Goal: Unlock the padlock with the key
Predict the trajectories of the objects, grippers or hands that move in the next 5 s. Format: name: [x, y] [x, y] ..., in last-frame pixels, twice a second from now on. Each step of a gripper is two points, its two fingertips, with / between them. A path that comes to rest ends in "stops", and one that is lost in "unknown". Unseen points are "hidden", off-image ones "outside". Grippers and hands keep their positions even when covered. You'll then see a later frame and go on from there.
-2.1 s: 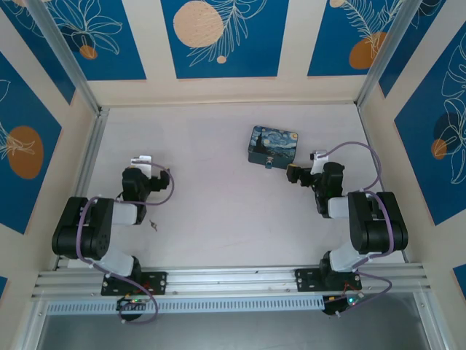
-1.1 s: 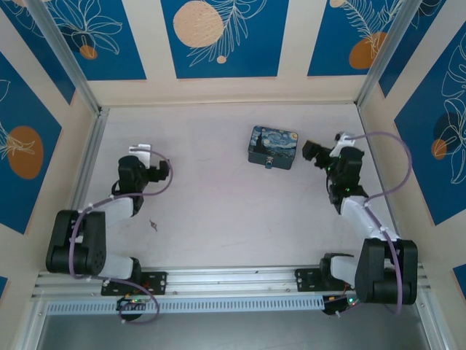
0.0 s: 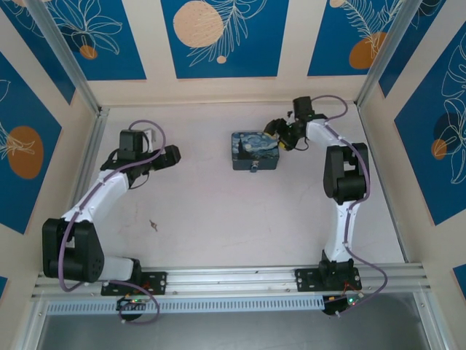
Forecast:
Starry Night tin box: [255, 151] [244, 157] [233, 164] [222, 171] [224, 182] [225, 187] stops
small blue padlock: [254, 168] [243, 174] [230, 180] [218, 187] [223, 200] [225, 206] stops
robot's left gripper: [155, 161]/[177, 154] [174, 164]/[195, 159] [187, 160]/[207, 154] [201, 160]/[221, 156] [202, 172]/[223, 168] [200, 186]/[221, 180] [173, 181]/[197, 172] [148, 215]/[168, 196] [150, 226]/[163, 213] [149, 229]/[160, 218] [150, 230]/[157, 223]
robot's right gripper: [266, 133]/[277, 143] [235, 168]/[250, 175] [239, 162]/[252, 170] [240, 163]/[249, 170] [242, 172]/[250, 177] [238, 174]/[253, 183] [254, 162]/[275, 174] [246, 201]/[268, 207] [238, 210]/[259, 211] [233, 210]/[254, 211] [234, 209]/[254, 210]

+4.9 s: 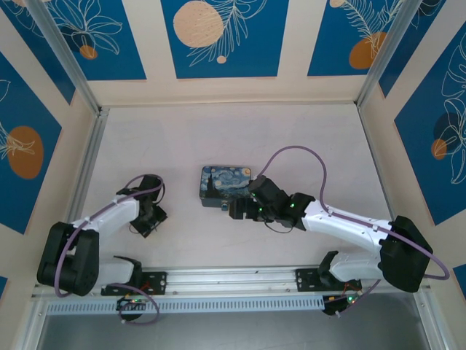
small metal keys on a ring: [154, 225] [156, 225] [183, 214] [210, 203] [234, 200] [249, 219] [257, 230] hidden [262, 230] stops
robot's left gripper: [149, 231]/[159, 222] [154, 223]/[154, 223] [169, 199]/[169, 199] [208, 194]/[208, 194] [229, 197]/[229, 197] [244, 199]/[244, 199] [257, 231]/[260, 232] [247, 204]/[269, 213] [209, 195]/[234, 195] [180, 196]/[204, 187] [179, 198]/[204, 190]
robot's right gripper: [233, 210]/[254, 210] [234, 209]/[254, 210] [235, 203]/[257, 205] [239, 196]/[255, 205] [237, 180]/[243, 188] [246, 178]/[252, 186] [274, 190]/[283, 201] [278, 198]/[288, 210] [267, 220]/[279, 228] [256, 221]/[269, 228] [256, 225]/[267, 230]

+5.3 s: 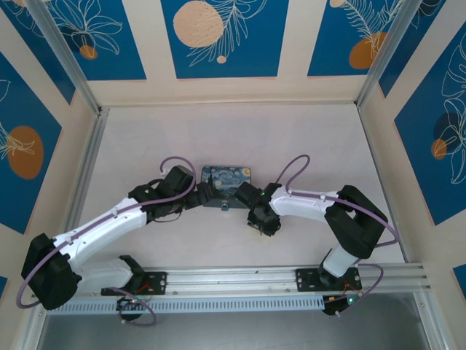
small metal keys on a ring: [262, 230] [262, 230] [253, 214] [241, 199] [237, 199] [238, 195] [238, 192] [238, 189] [240, 186] [240, 182] [242, 176]
robot's left gripper: [180, 202]/[205, 193] [181, 202]/[207, 194] [186, 200]/[210, 193] [219, 187]/[238, 181] [236, 183]/[246, 178] [239, 184]/[245, 180] [242, 182]/[246, 178] [243, 182]/[245, 180] [242, 180]/[242, 180] [238, 175]/[238, 175] [242, 163]/[242, 163]
robot's right gripper: [258, 225]/[266, 230] [262, 228]/[262, 228] [260, 217]/[260, 217] [246, 199]/[246, 199] [242, 199]/[242, 199] [244, 193]/[244, 193] [244, 190]/[244, 190] [244, 188]/[244, 188] [249, 181]/[253, 183] [262, 176]/[266, 179] [251, 172]/[254, 175]

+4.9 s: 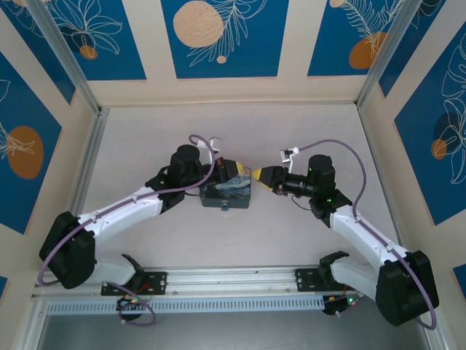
small metal keys on a ring: [242, 176] [242, 176] [242, 176] [242, 176] [241, 182] [239, 187] [239, 187] [238, 186] [238, 180] [238, 169] [238, 162]
robot's left gripper: [240, 167]/[241, 167] [243, 162]/[243, 162] [245, 164]/[245, 164] [239, 168]/[245, 164] [228, 170]/[240, 160] [230, 183]/[241, 172] [233, 185]/[240, 177] [239, 181]/[240, 180] [240, 178]/[240, 178] [239, 164]/[239, 164] [237, 150]/[237, 150]
robot's right gripper: [254, 174]/[257, 177] [246, 170]/[248, 172] [244, 170]/[245, 171] [246, 173]/[246, 173] [248, 181]/[248, 181] [245, 184]/[245, 184] [242, 185]/[242, 185] [241, 186]/[241, 186] [245, 180]/[256, 178] [257, 165]/[262, 170] [249, 154]/[251, 159]

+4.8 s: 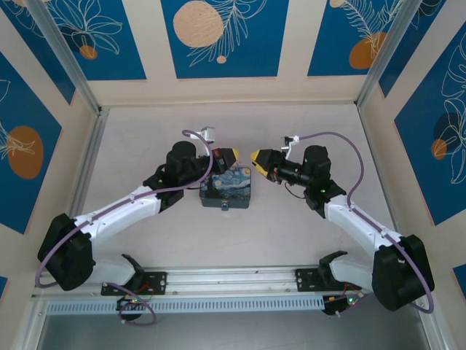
small metal keys on a ring: [238, 163] [238, 162] [238, 161] [238, 160] [239, 161] [240, 163] [241, 164] [242, 165] [236, 163] [229, 159] [226, 158]
robot's left gripper: [237, 152]/[237, 152] [238, 148]/[238, 148] [237, 149]/[237, 149] [237, 149]/[237, 149] [224, 153]/[235, 147] [232, 161]/[239, 156] [236, 160]/[240, 157] [240, 158]/[240, 158] [233, 157]/[233, 157] [223, 152]/[223, 152] [222, 151]/[222, 151]
robot's right gripper: [251, 156]/[254, 161] [243, 156]/[244, 161] [239, 156]/[239, 158] [239, 157]/[239, 157] [243, 162]/[243, 162] [244, 163]/[244, 163] [244, 163]/[244, 163] [244, 164]/[244, 164] [259, 154]/[265, 169] [250, 151]/[252, 158] [230, 148]/[231, 153]

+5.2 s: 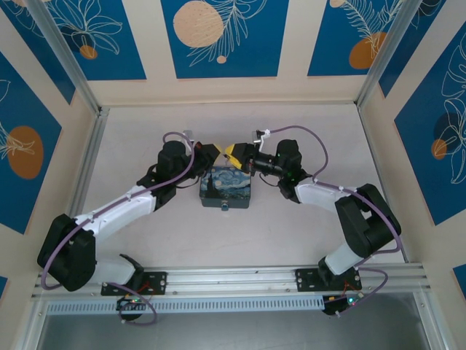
robot's right gripper: [226, 150]/[227, 154] [225, 149]/[226, 153] [224, 155]/[225, 158] [224, 156]/[225, 158] [224, 155]/[224, 155] [225, 155]/[225, 155] [228, 158]/[228, 158] [228, 157]/[228, 157] [228, 157]/[228, 157] [245, 156]/[247, 162] [234, 146]/[236, 151]

